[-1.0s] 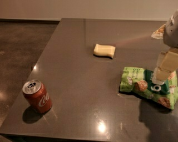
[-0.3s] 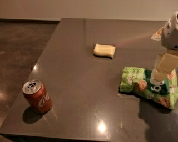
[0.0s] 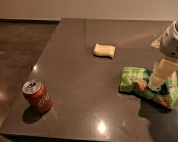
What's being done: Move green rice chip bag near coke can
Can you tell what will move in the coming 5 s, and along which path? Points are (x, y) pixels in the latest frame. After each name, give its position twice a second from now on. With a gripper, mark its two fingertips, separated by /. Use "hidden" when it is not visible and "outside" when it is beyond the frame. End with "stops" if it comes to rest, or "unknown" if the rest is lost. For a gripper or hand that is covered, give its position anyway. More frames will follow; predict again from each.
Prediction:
green rice chip bag: (151, 85) (151, 85) (151, 85) (151, 86) (151, 86) (148, 85) (141, 85) (124, 88) (108, 93) (97, 97) (90, 98)
robot gripper: (153, 87)/(153, 45) (149, 94)/(149, 54) (147, 99)/(148, 59) (146, 99)/(146, 65) (142, 92)/(143, 74) (141, 89)/(141, 78) (133, 88)/(134, 78) (118, 91)/(119, 80) (102, 97)/(103, 85) (91, 102)/(92, 90) (83, 103)/(84, 92)

